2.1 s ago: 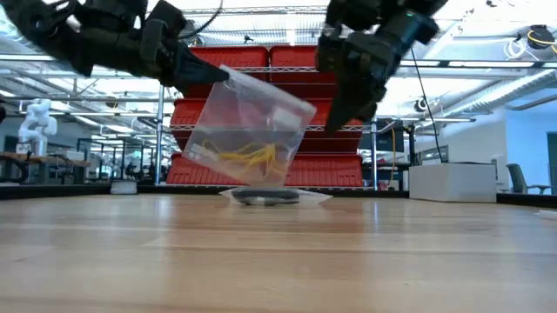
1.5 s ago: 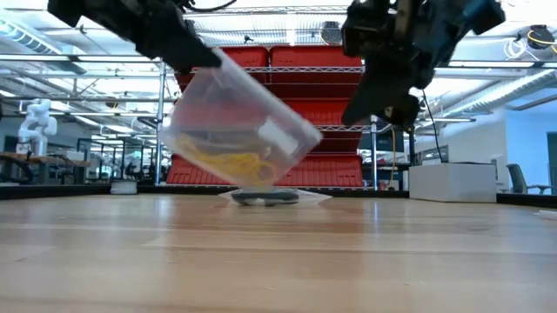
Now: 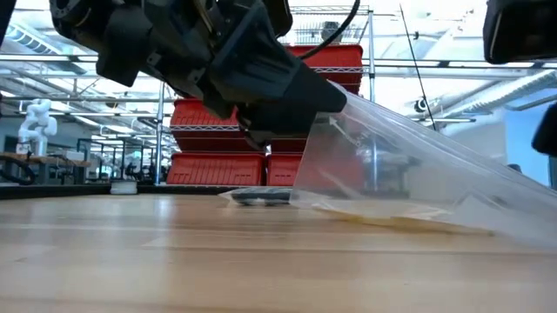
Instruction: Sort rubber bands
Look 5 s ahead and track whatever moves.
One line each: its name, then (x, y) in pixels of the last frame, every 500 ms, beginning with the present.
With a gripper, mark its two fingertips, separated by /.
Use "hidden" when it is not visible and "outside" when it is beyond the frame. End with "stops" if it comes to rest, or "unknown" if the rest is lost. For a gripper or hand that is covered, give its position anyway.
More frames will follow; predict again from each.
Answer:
zip bag of yellow rubber bands: (416, 181) (409, 198) (375, 203) (342, 208) (315, 211) (315, 210) (312, 210) (311, 209) (307, 204) (302, 195) (297, 183)
robot's left gripper: (342, 130)/(341, 108) (336, 133)/(332, 115) (293, 121)/(284, 114) (260, 165)/(250, 166) (266, 165)/(261, 165) (255, 161)/(249, 152) (251, 161)/(243, 149) (254, 162)/(246, 150) (264, 155)/(260, 145) (266, 147)/(261, 136) (268, 142)/(263, 131)
robot's right gripper: outside (523, 238)/(523, 238) (453, 211)/(453, 211) (380, 200)/(380, 200) (376, 208)/(376, 208) (406, 219)/(406, 219) (376, 182)/(383, 190) (355, 193)/(370, 205) (347, 189)/(347, 189) (317, 155)/(317, 155) (316, 123)/(316, 123)

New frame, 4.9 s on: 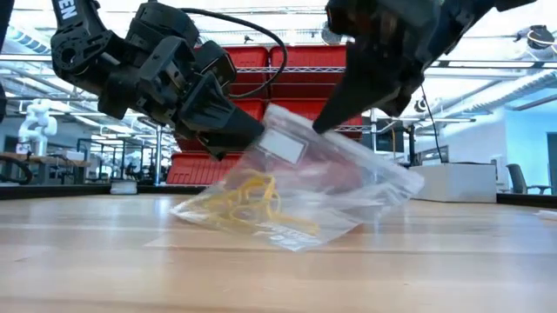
robot's left gripper: (268, 145)/(262, 133) (278, 116)/(270, 101) (273, 121)/(268, 115) (272, 118)/(272, 118) (271, 117)/(271, 117) (275, 113)/(275, 113) (277, 116)/(277, 116) stops
robot's right gripper: (317, 129)/(317, 129) (316, 121)/(316, 121) (316, 122)/(316, 122) (309, 111)/(310, 113) (277, 88)/(284, 99) (279, 98)/(286, 108) (289, 110)/(289, 111) (329, 136)/(329, 136) (392, 164)/(392, 164) (357, 130)/(362, 137) (333, 123)/(337, 129)

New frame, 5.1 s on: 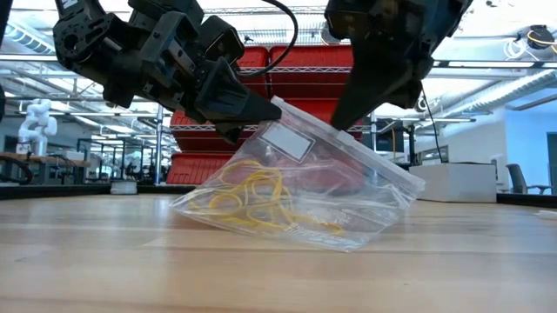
zip bag of yellow rubber bands: (299, 180) (289, 183) (293, 181) (298, 180) (299, 180) (300, 181) (301, 181) (300, 182) (294, 186) (293, 204) (292, 222)
robot's left gripper: (279, 116)/(279, 116) (279, 117)/(279, 117) (280, 116)/(280, 115) (279, 117)/(279, 117) (279, 117)/(279, 117) (279, 117)/(279, 117) (279, 118)/(278, 118) (279, 118)/(279, 118) (277, 127)/(275, 125) (267, 105)/(258, 92) (254, 149)/(243, 145)
robot's right gripper: (335, 125)/(337, 129) (352, 150)/(352, 151) (398, 167)/(398, 168) (391, 157)/(393, 161) (364, 148)/(367, 151) (386, 175)/(386, 175) (415, 183)/(415, 182) (444, 192)/(443, 192) (441, 190)/(437, 189) (451, 190)/(444, 188) (436, 183)/(432, 182)

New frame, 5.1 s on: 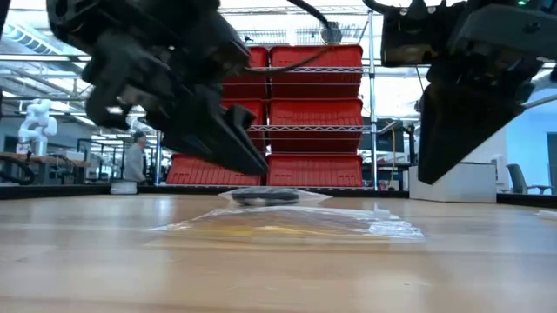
zip bag of yellow rubber bands: (292, 225) (257, 212) (148, 205) (120, 204) (93, 202) (87, 202) (89, 201) (93, 201) (111, 200) stops
empty clear zip bag: (550, 214) (550, 214) (550, 214) (550, 214) (550, 214) (550, 214) (550, 214) (550, 214) (549, 214) (499, 213) (450, 214)
robot's left gripper: (263, 172)/(256, 172) (244, 225)/(243, 225) (153, 217)/(152, 217) (108, 204)/(107, 204) (129, 153)/(129, 153) (132, 204)/(132, 204) (116, 186)/(116, 186) (51, 212)/(51, 212) (76, 190)/(76, 190) (110, 110)/(110, 110) (114, 119)/(114, 119)
robot's right gripper: (425, 179)/(423, 178) (420, 177)/(420, 177) (435, 179)/(435, 179) (442, 181)/(442, 181) (454, 174)/(454, 174) outside outside outside outside (524, 228)/(524, 228) (427, 221)/(427, 221)

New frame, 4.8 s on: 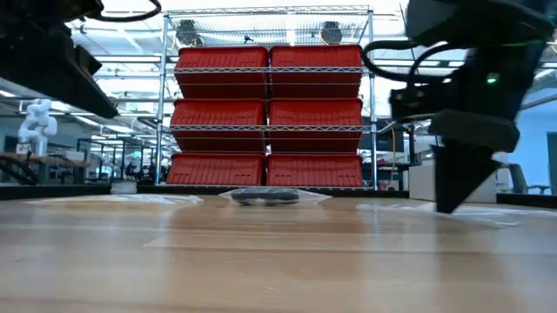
empty clear zip bag: (461, 213) (433, 214) (422, 215) (413, 212) (361, 157) (320, 99) (312, 90) (313, 86) (314, 84) (332, 109) (300, 143)
robot's left gripper: (114, 112)/(114, 112) (134, 104)/(134, 104) (166, 108)/(162, 105) (181, 132)/(176, 129) (206, 86)/(201, 83) (204, 24)/(194, 21) (232, 26)/(225, 31) (230, 16)/(224, 21) (228, 13)/(222, 18) (230, 28)/(224, 35) (221, 71)/(207, 76)
robot's right gripper: (444, 221)/(444, 221) (435, 216)/(435, 216) (376, 173)/(378, 174) (383, 223)/(385, 220) (348, 129)/(348, 129) (304, 19)/(304, 19) (299, 16)/(299, 16) (302, 5)/(302, 5) outside (333, 34)/(333, 35) (308, 90)/(308, 90)

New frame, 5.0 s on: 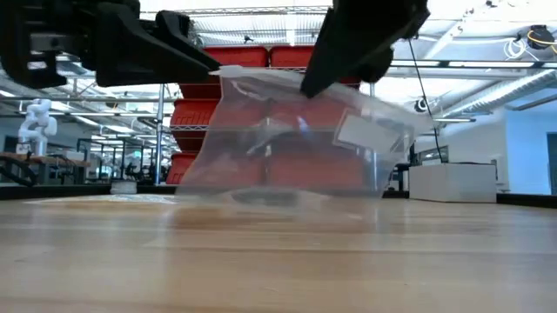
empty clear zip bag: (300, 143) (293, 142) (287, 140) (283, 138) (279, 134) (274, 128) (288, 140) (300, 147) (306, 145) (312, 145) (314, 144)
robot's left gripper: (221, 71)/(207, 76) (230, 99)/(216, 109) (227, 56)/(209, 62) (224, 66)/(218, 70) (224, 63)/(205, 79) (215, 61)/(205, 68) (224, 56)/(223, 56) (251, 97)/(251, 97) (256, 94)/(256, 94) (261, 93)/(261, 93) (265, 90)/(265, 90)
robot's right gripper: (308, 90)/(308, 90) (294, 89)/(294, 89) (292, 77)/(292, 77) (288, 72)/(288, 72) (290, 67)/(290, 67) (290, 62)/(290, 62) (290, 56)/(289, 63) (291, 36)/(292, 46) (268, 69)/(273, 78) (263, 64)/(267, 72) (270, 84)/(271, 87)

